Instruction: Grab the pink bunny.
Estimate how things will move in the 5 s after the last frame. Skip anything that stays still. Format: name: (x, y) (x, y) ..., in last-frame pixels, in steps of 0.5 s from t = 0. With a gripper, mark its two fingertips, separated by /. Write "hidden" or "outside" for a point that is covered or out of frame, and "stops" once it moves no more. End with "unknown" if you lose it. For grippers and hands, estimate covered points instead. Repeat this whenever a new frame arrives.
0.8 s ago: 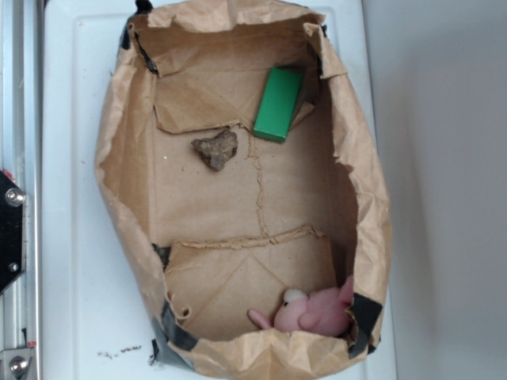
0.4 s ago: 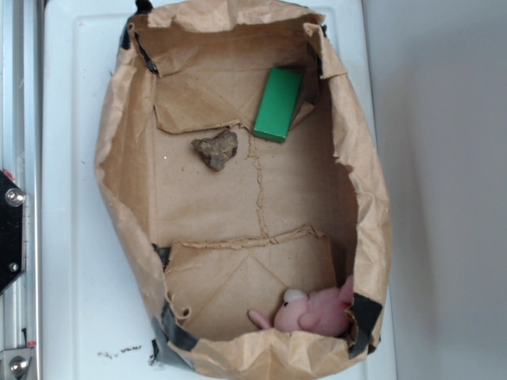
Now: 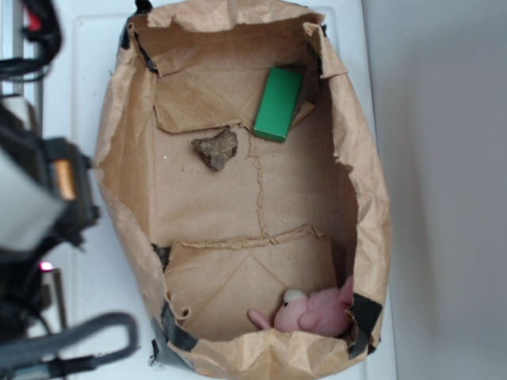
robot's right gripper: (16, 179)/(22, 316) (170, 178)/(178, 291) (232, 181)/(236, 269) (246, 147)/(258, 233) (259, 124)/(274, 208) (259, 125)/(274, 208) (254, 149)/(269, 224) (268, 192)/(286, 264) (292, 239)/(311, 314) (298, 242)/(315, 318) (299, 243)/(316, 319)

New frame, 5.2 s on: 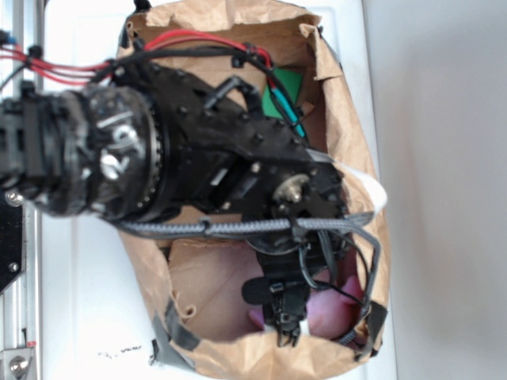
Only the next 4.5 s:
pink plush bunny: (310, 315) (303, 322) (304, 326) (306, 334) (305, 340) (304, 328) (302, 304) (300, 280) (271, 290) hidden
robot's right gripper: (300, 268)/(310, 345) (285, 296)/(285, 376) (301, 314)/outside (306, 332)/outside (300, 347)/outside (294, 354)/outside (311, 336)/outside (324, 262)/(341, 323) (294, 238)/(310, 311) (266, 197)/(282, 272)

